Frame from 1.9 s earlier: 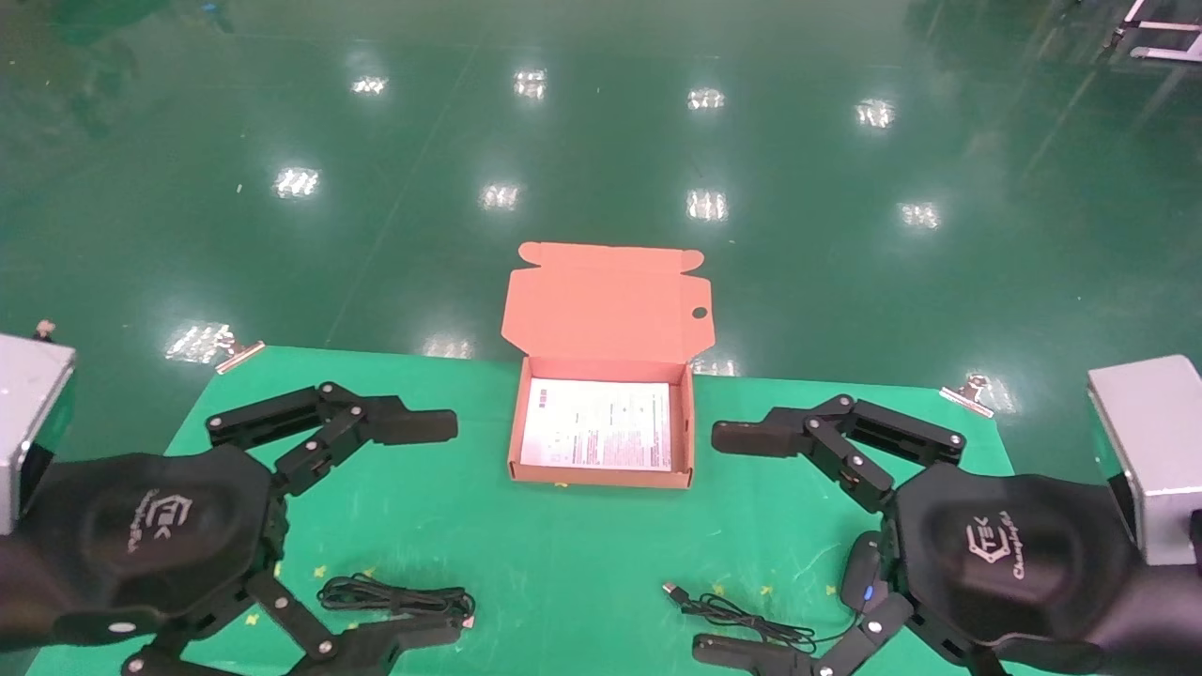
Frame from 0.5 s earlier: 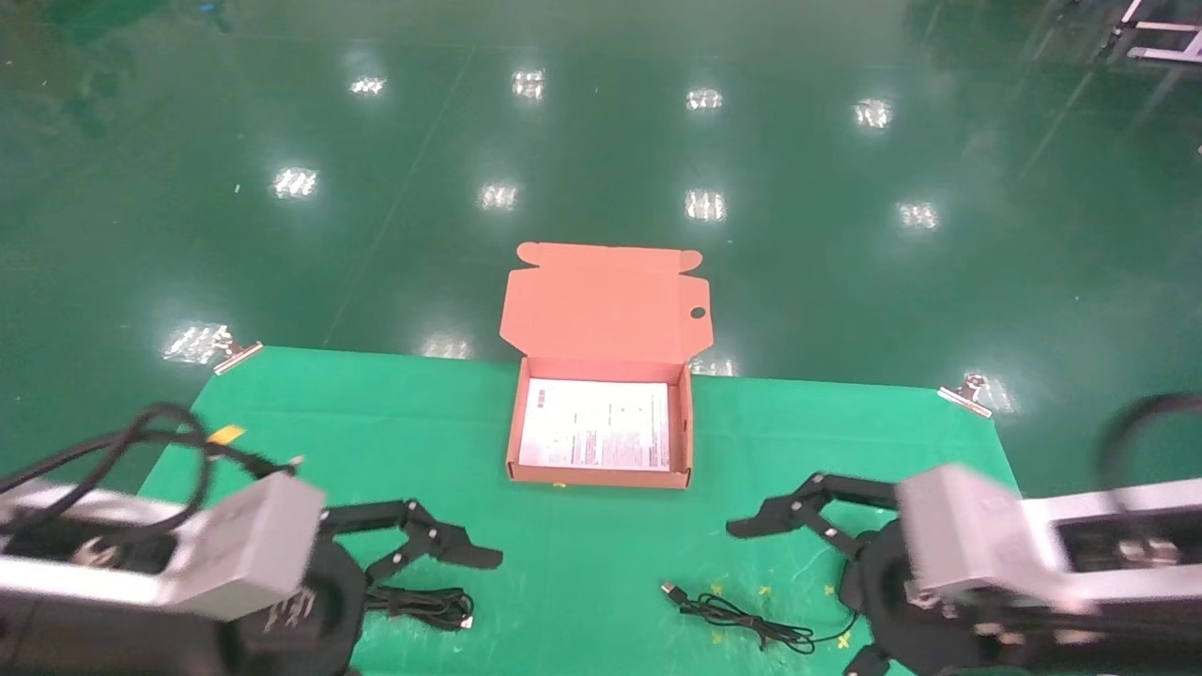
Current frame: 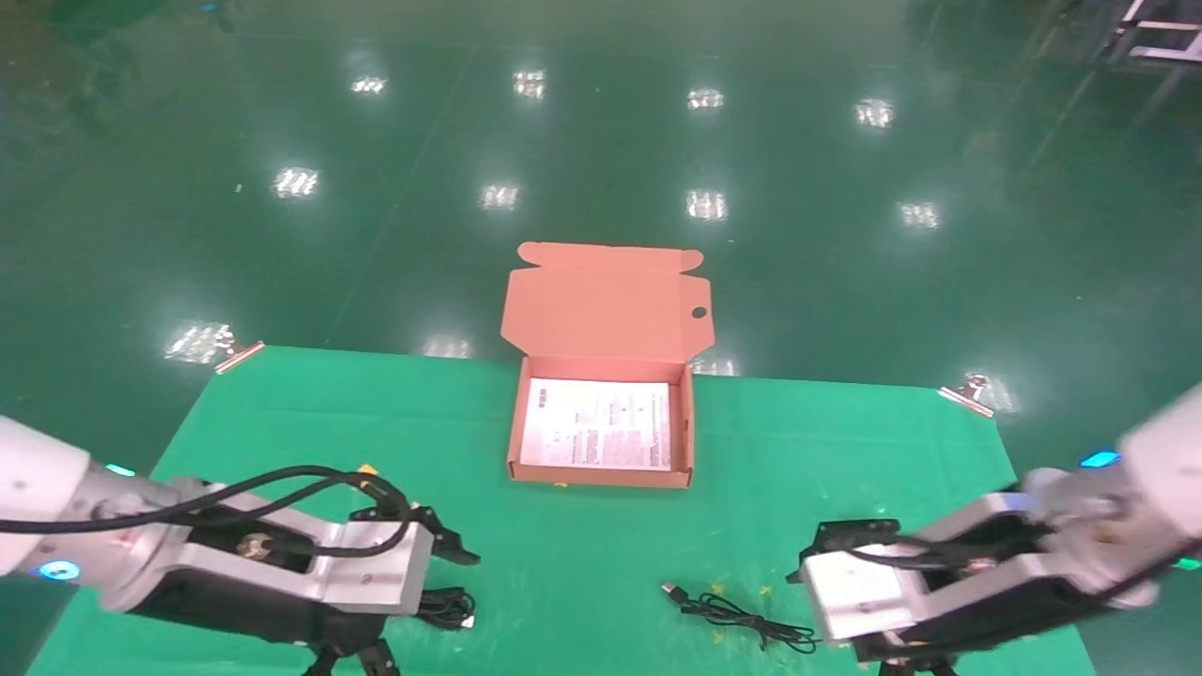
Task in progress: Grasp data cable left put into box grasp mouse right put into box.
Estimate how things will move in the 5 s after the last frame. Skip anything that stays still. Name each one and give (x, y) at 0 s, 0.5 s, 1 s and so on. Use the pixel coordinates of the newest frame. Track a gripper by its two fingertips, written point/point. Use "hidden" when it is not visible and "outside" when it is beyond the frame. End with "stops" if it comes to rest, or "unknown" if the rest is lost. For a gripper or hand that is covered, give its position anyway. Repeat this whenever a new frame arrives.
black coiled data cable: (396, 601) (396, 601) (396, 601) (396, 601) (396, 601) (396, 601) (396, 601) (396, 599) (395, 516) (403, 402) (437, 269)
black wired mouse: hidden hidden hidden hidden hidden (866, 573) (866, 573) (866, 573) (837, 510) (779, 406) (655, 235)
robot's left gripper: outside/(469, 589) outside/(426, 594) outside/(406, 610) (404, 669)/(410, 592) (398, 649)/(405, 576) (398, 643)/(404, 574) (402, 634)/(406, 587) (405, 622)/(407, 602) (400, 574)/(401, 563) (413, 410)/(413, 400) (443, 283)/(442, 272)
robot's right gripper: outside/(787, 608) outside/(802, 590) (794, 661)/(771, 576) (770, 653)/(752, 573) (772, 664)/(755, 585) outside/(763, 602) (773, 664)/(761, 609) (767, 647)/(762, 624) (773, 572)/(773, 566) (735, 306)/(735, 301) (626, 141)/(626, 136)

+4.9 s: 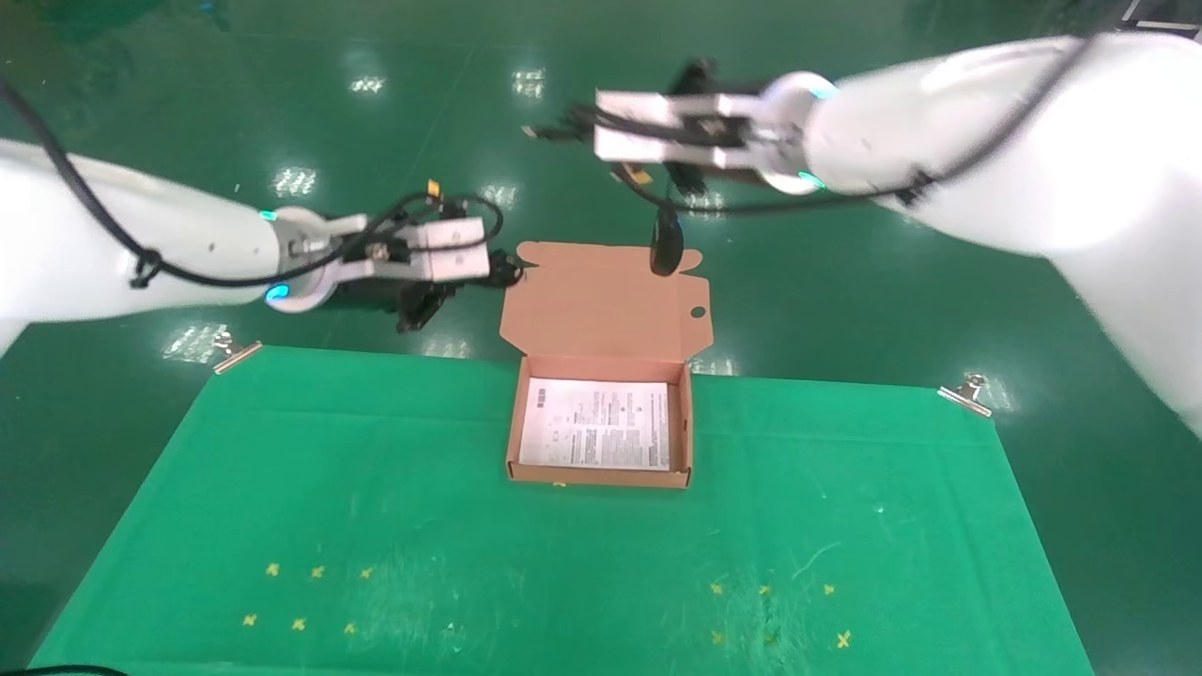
black coiled data cable: (438, 276) (434, 240) (359, 257) (356, 260) (352, 264) (351, 265) (357, 269) (413, 326) (496, 362) (584, 391) (587, 402)
black wired mouse: (667, 242) (607, 208) (644, 323) (614, 361) (583, 398) (574, 420) (576, 424) (584, 424) stops
robot's left gripper: (442, 299)/(440, 289) (427, 258)/(425, 247) (366, 272)/(364, 262) (356, 280)/(354, 269) (355, 280)/(353, 269) (355, 280)/(353, 269) (374, 293)/(372, 283) (443, 348)/(442, 339) (538, 380)/(537, 370) (580, 394)/(580, 384) (590, 397)/(590, 387)
robot's right gripper: (638, 159)/(639, 154) (602, 132)/(602, 126) (596, 221)/(596, 216) (578, 284)/(578, 280) (560, 332)/(561, 328) (602, 392)/(603, 388) (615, 408)/(617, 401) (653, 381)/(659, 357) (732, 372)/(746, 320) (793, 394)/(812, 323) (809, 397)/(830, 323)

